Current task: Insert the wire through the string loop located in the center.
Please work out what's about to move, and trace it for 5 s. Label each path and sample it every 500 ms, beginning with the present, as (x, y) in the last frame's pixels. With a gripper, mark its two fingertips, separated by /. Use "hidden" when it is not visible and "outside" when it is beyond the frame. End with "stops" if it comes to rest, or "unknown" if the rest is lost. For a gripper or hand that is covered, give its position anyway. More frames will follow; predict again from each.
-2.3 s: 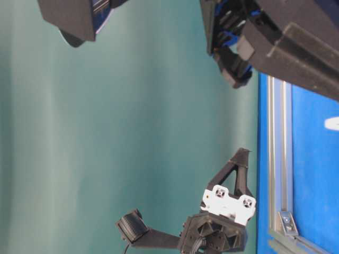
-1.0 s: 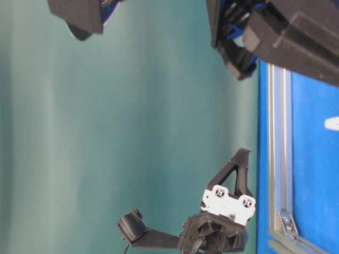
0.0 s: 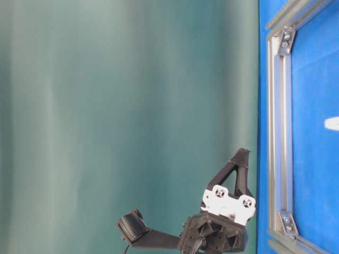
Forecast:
black USB wire: hidden hidden (325, 74) (325, 74) (325, 74) (325, 74) (325, 74) (327, 75) (333, 77) (334, 110) (336, 148)
right gripper: outside outside (316, 32)/(322, 29) (316, 32)/(322, 29) (316, 32)/(322, 29) (316, 32)/(322, 29) (316, 32)/(322, 29) (318, 34)/(324, 31) (325, 39)/(331, 36) (329, 75)/(335, 72) (333, 115)/(338, 112)

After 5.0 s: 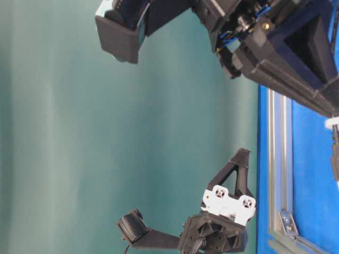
black USB wire: (336, 148) (336, 152) (336, 152) (337, 151) (337, 142) (337, 141) (337, 141) (338, 140) (338, 137) stops
left gripper: (246, 149)/(244, 149) (246, 149)/(244, 149) (275, 152)/(272, 150) (315, 157)/(311, 154) (336, 164)/(331, 161) (338, 158)/(330, 154) (338, 159)/(320, 149) (338, 167)/(329, 153) (338, 175)/(338, 159) stops

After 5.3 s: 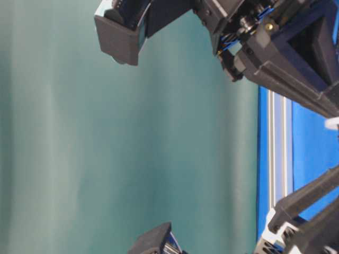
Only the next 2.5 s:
black USB wire: (338, 137) hidden hidden hidden hidden (336, 216)
left gripper: (338, 174)/(338, 160) (338, 168)/(338, 163) (338, 165)/(338, 162) (338, 171)/(338, 168) (338, 182)/(338, 179) outside
right gripper: (335, 117)/(338, 114) (338, 116)/(338, 113) (333, 119)/(338, 104) (327, 122)/(338, 96) stops

